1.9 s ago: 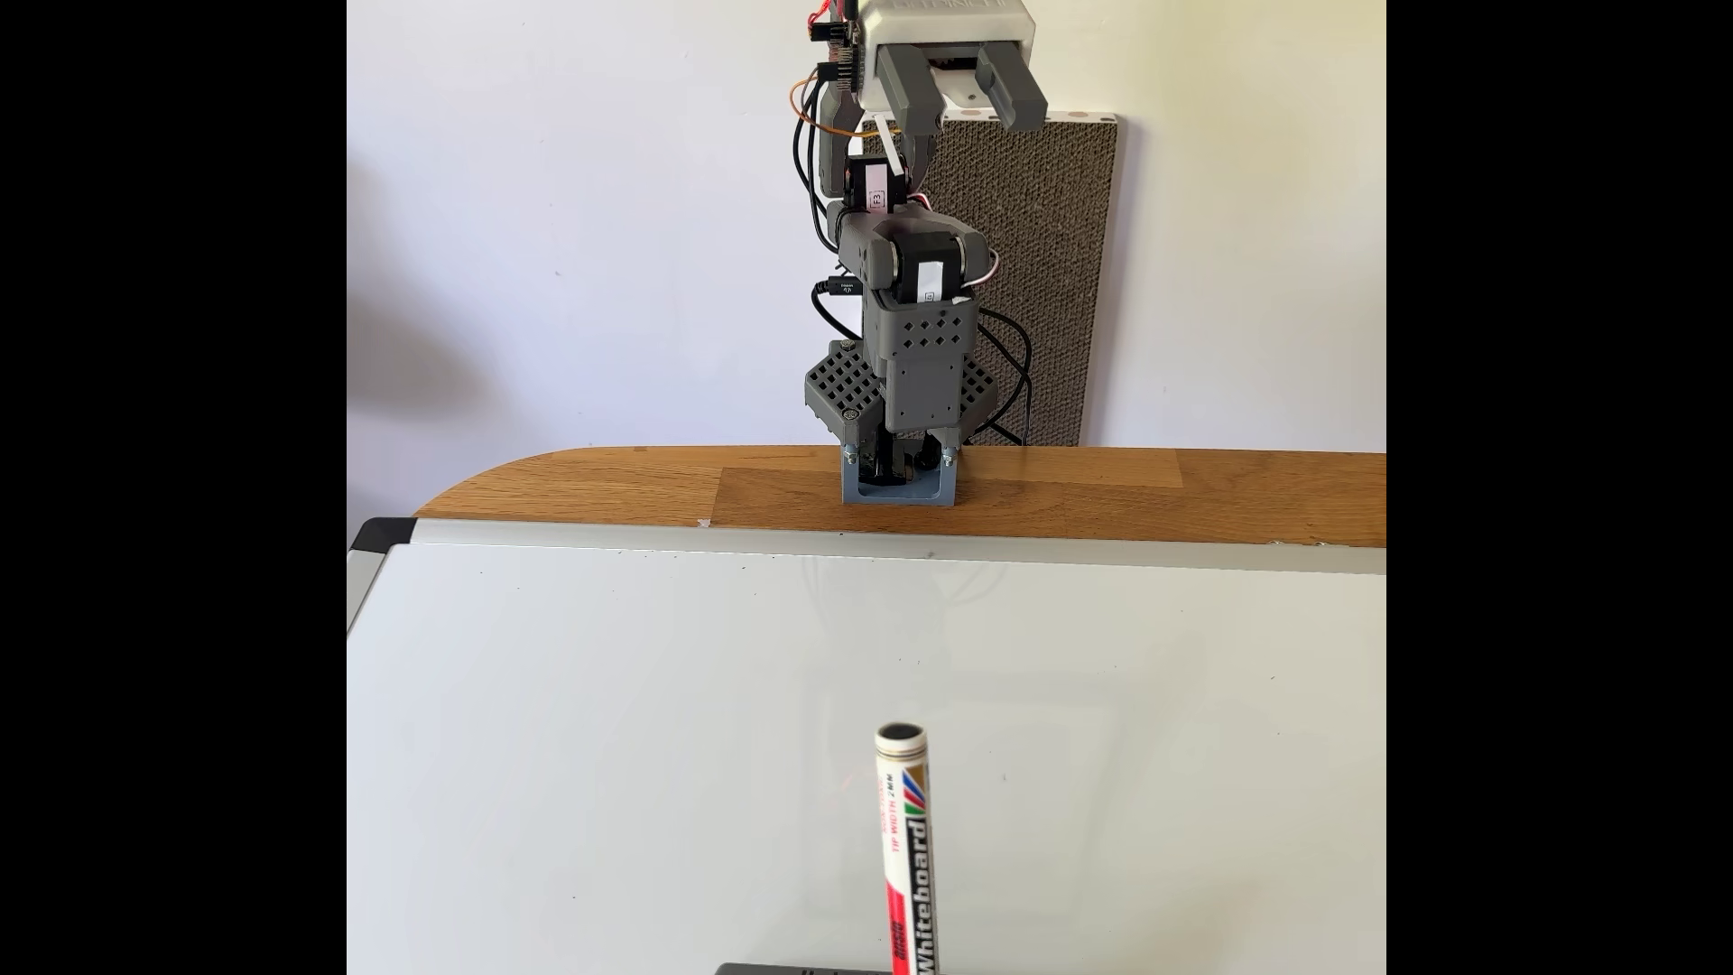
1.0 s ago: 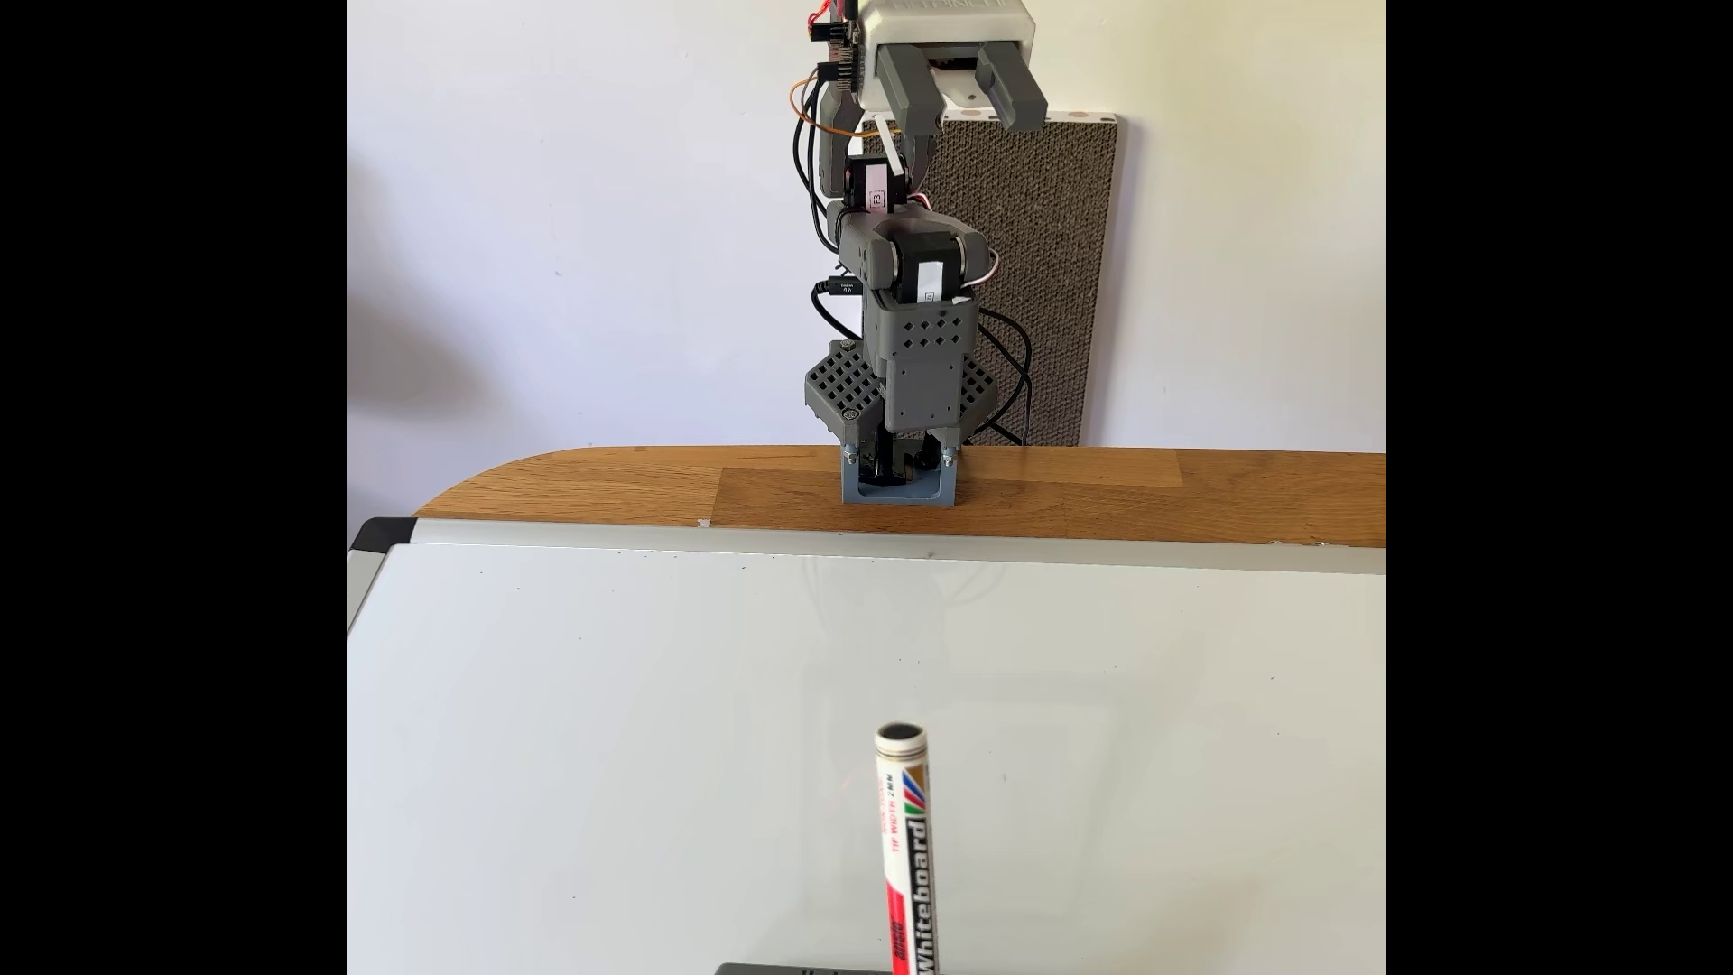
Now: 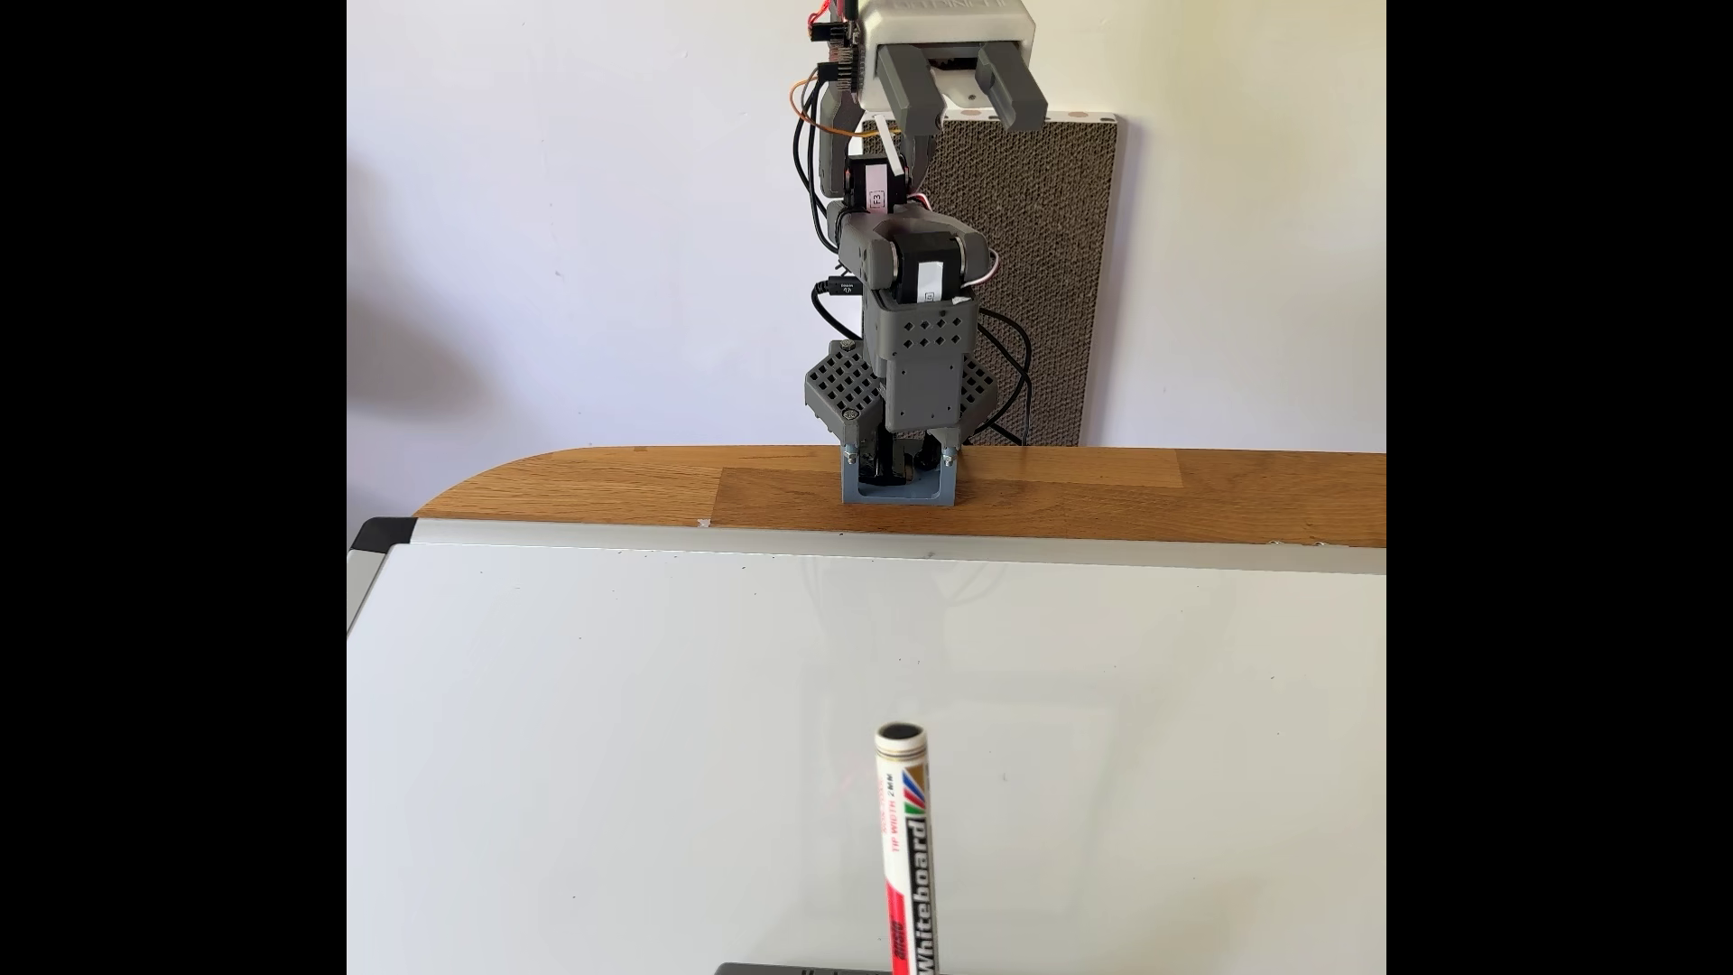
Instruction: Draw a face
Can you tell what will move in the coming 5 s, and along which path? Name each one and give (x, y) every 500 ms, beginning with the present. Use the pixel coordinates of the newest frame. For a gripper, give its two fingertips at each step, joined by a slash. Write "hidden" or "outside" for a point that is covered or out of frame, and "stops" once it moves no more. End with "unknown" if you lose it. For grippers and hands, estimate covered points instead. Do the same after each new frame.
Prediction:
gripper: (968, 58)/(922, 270) (969, 58)/(922, 270) (958, 58)/(916, 270) (985, 32)/(934, 263) (939, 382)/(903, 472) (965, 597)/(906, 583) (961, 648)/(903, 585) (958, 697)/(902, 604) (909, 720)/(876, 615) (905, 717)/(874, 604) (933, 725)/(889, 606)

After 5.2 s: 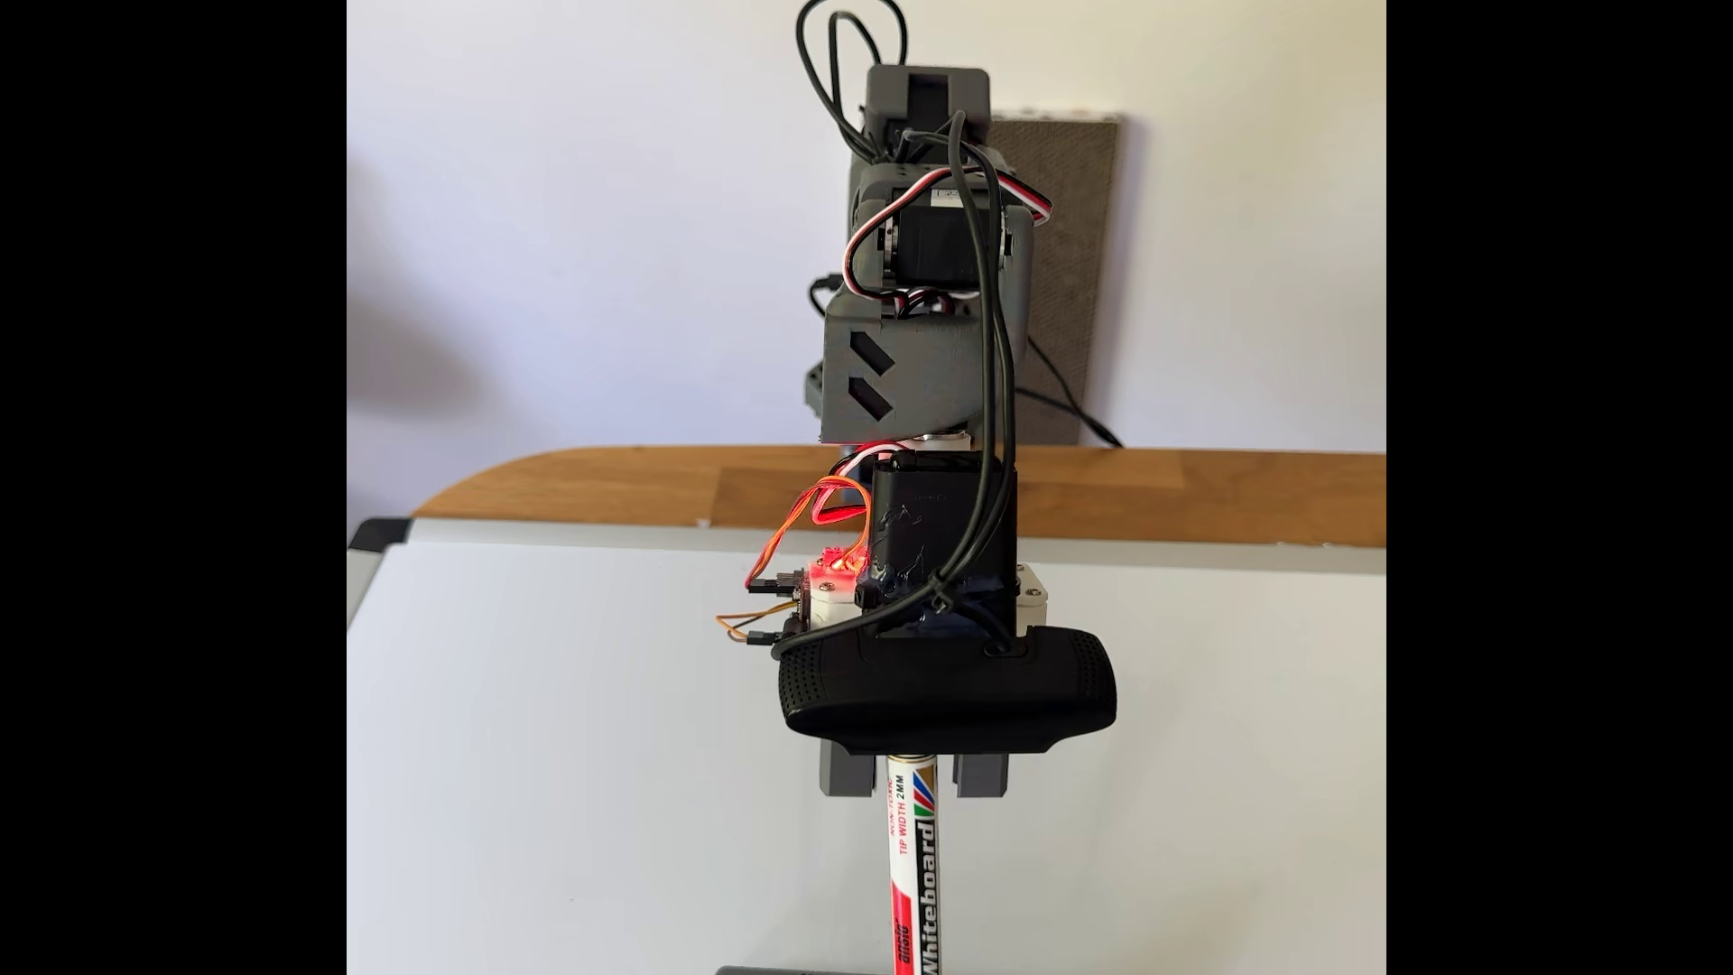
whiteboard marker: (918, 896) (913, 896) (915, 896) (919, 896) (923, 896) (923, 896) (920, 854) (928, 719) (990, 658) (1083, 676) (1100, 756)
gripper: (935, 736)/(891, 610) (935, 736)/(891, 610) (932, 774)/(898, 668) (931, 799)/(908, 727) (932, 802)/(927, 783) (932, 798)/(931, 795) (934, 780)/(933, 778) (931, 694)/(931, 692) (1143, 460)/(1140, 459) (1129, 572)/(1124, 572) (1135, 640)/(1130, 640)

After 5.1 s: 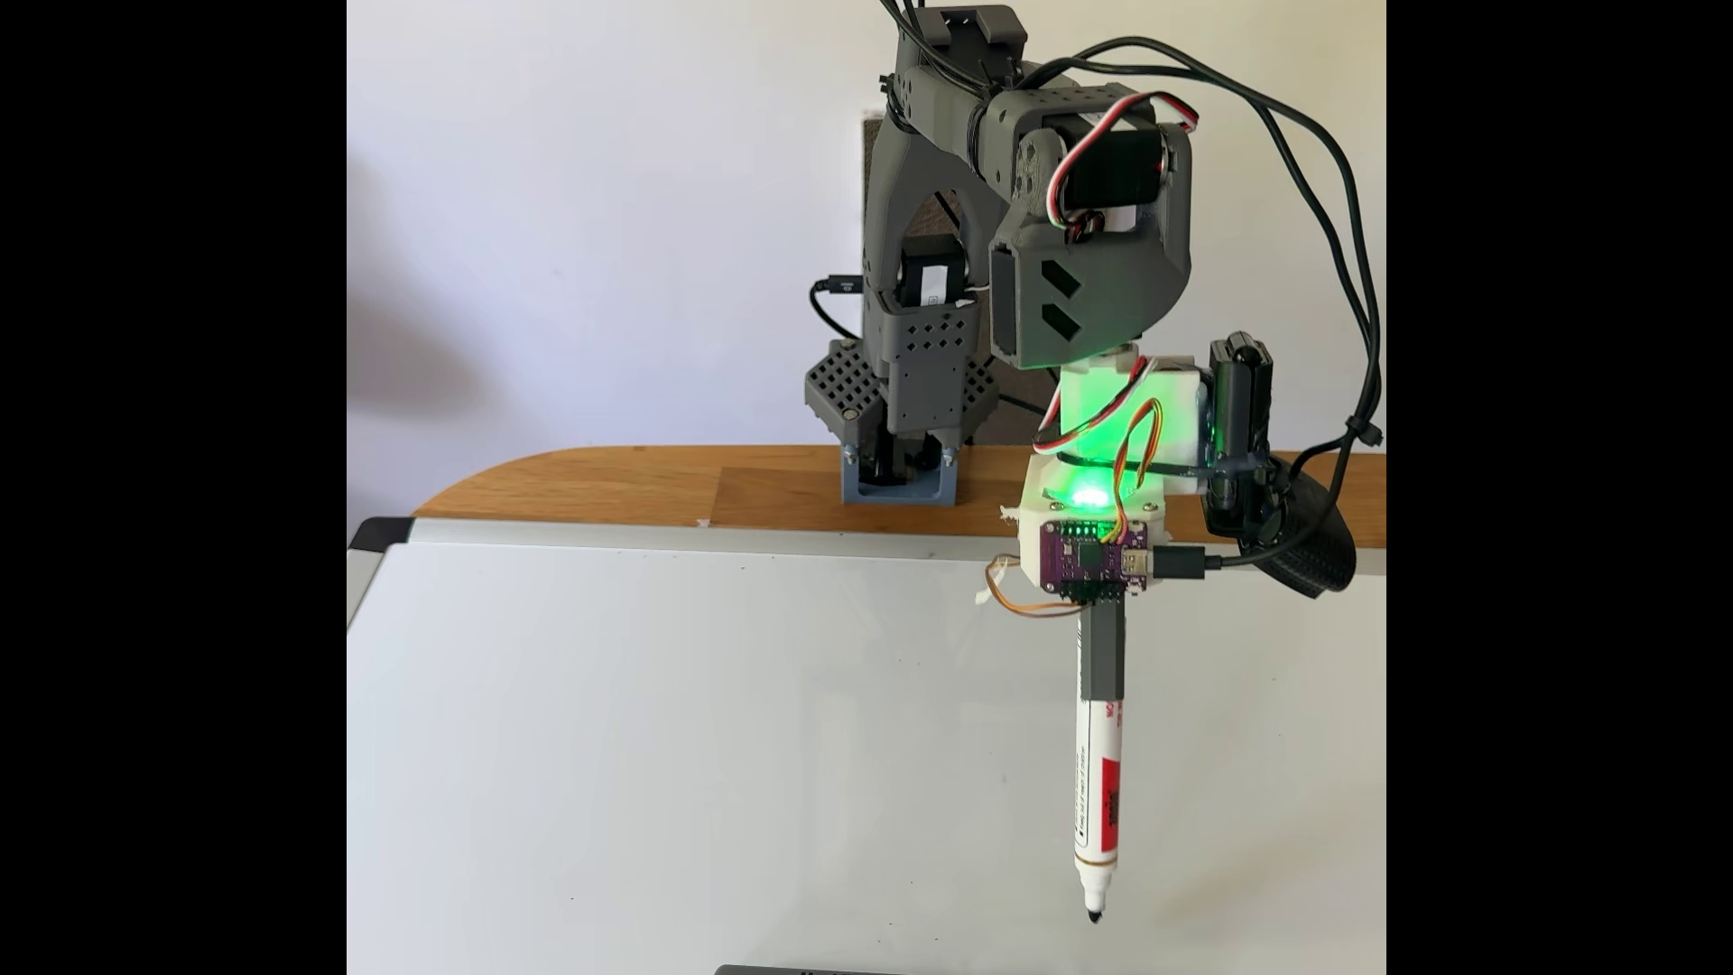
whiteboard marker: (1099, 775) (1100, 796) (1090, 776) (1071, 724) (946, 717) (876, 768) (868, 774) (869, 766) (874, 739) (931, 680) (1033, 606)
gripper: (1135, 657)/(1130, 657) (1140, 686)/(1135, 686) (1122, 697)/(1117, 697) (1098, 626)/(1093, 626) (1009, 613)/(1003, 612) (909, 669)/(904, 669) (909, 674)/(904, 674) (908, 672)/(903, 672) (909, 642)/(905, 641) (911, 618)/(907, 617) (1099, 458)/(1095, 458)

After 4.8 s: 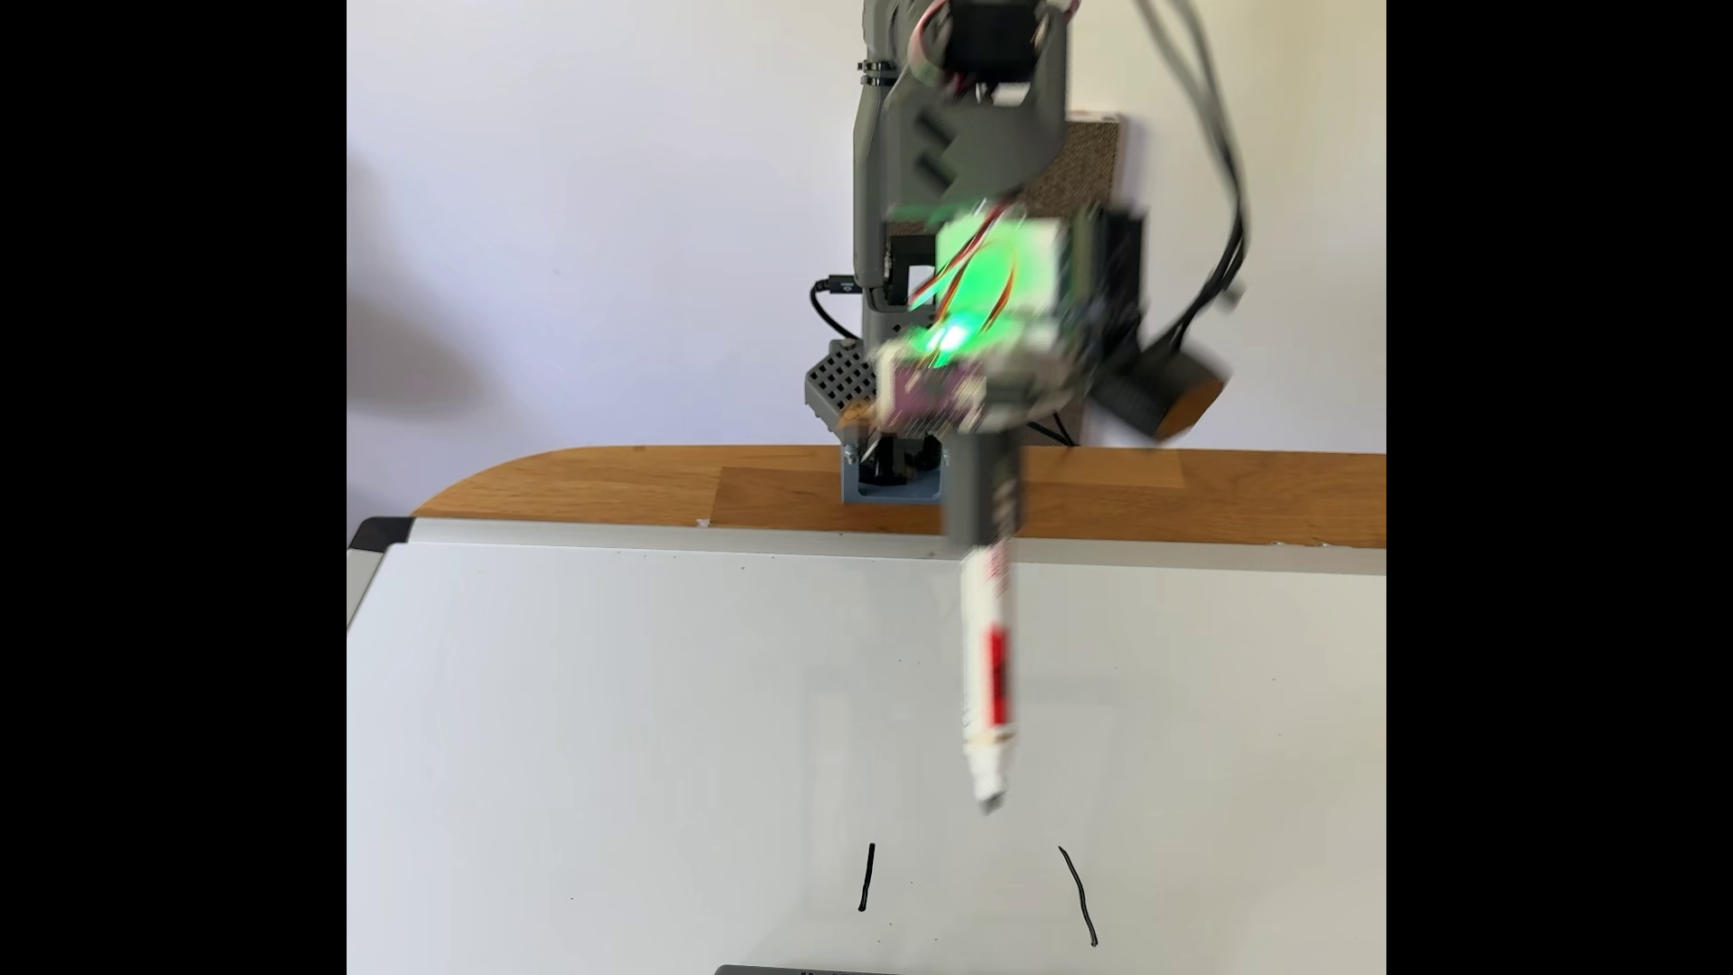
whiteboard marker: (986, 639) (1105, 555) (1126, 580) (1135, 596) (1143, 612) (1046, 634) (919, 648) (775, 629) (765, 612) (867, 558) (969, 504)
gripper: (1003, 558)/(998, 558) (1122, 449)/(1119, 449) (1148, 480)/(1144, 480) (1175, 488)/(1171, 488) (1163, 512)/(1159, 511) (1099, 536)/(1096, 535) (932, 556)/(930, 555) (780, 533)/(780, 531) (757, 524)/(757, 523) (865, 466)/(864, 466) (978, 397)/(976, 398)

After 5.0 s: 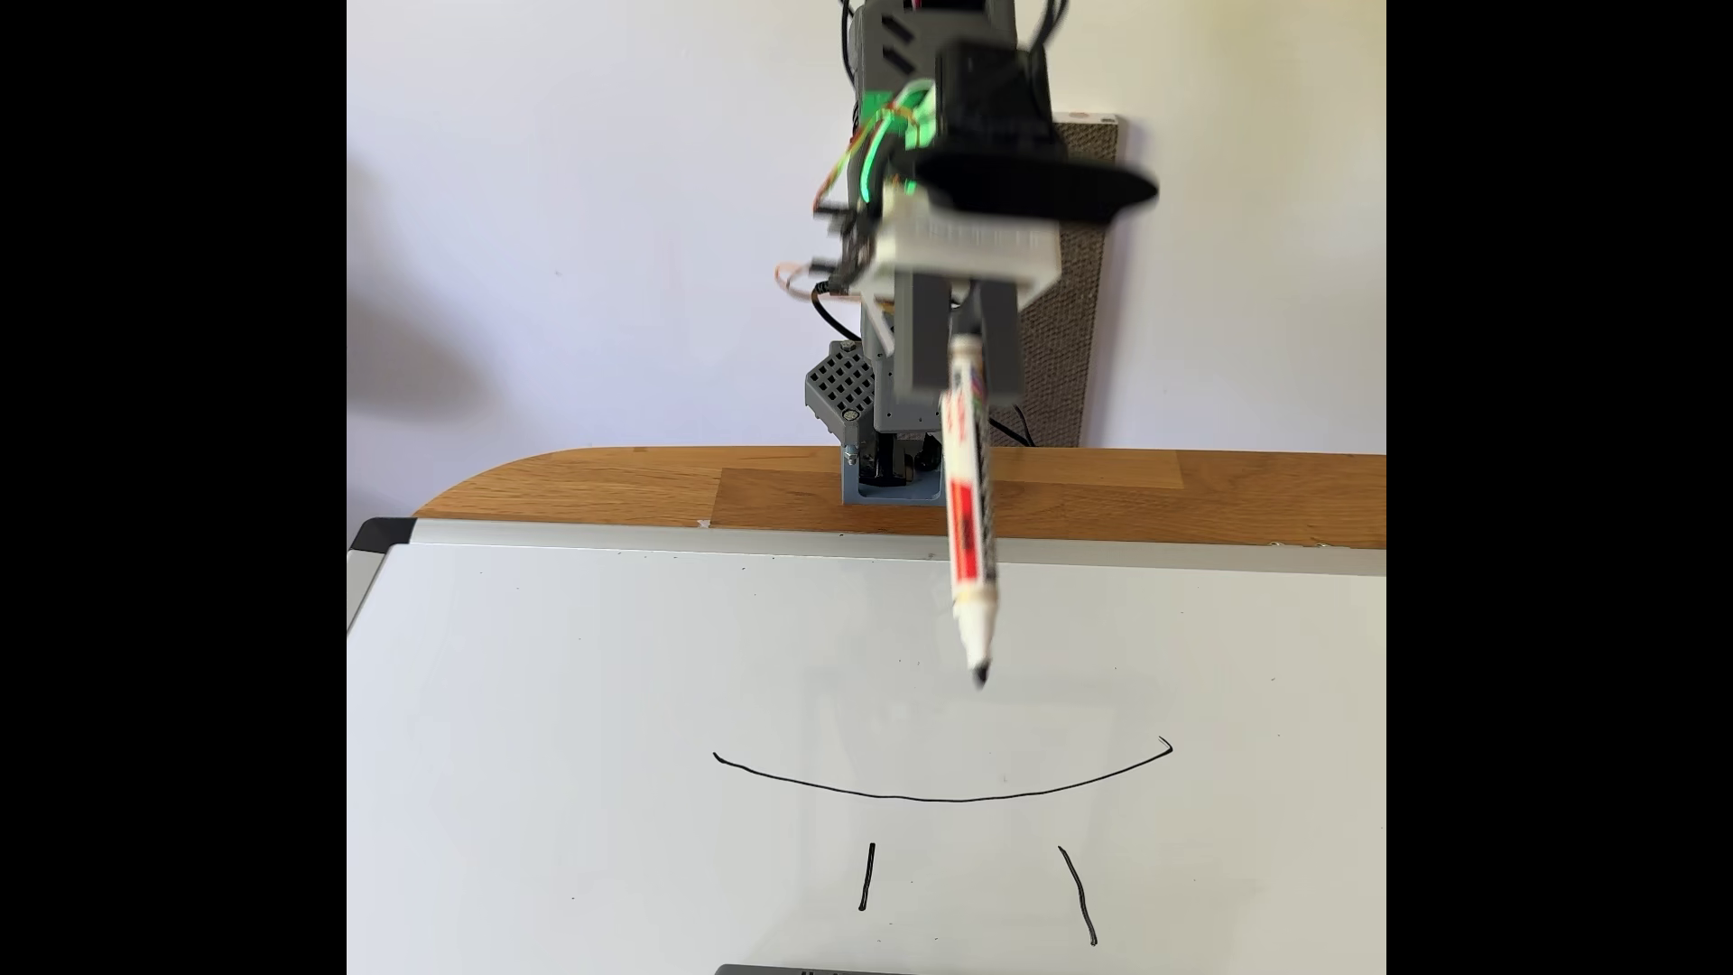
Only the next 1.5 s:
whiteboard marker: (969, 504) (1010, 217) (1015, 190) (996, 187)
gripper: (978, 397)/(976, 398) (994, 157)/(993, 161) (987, 119)/(986, 123) (973, 118)/(972, 122)

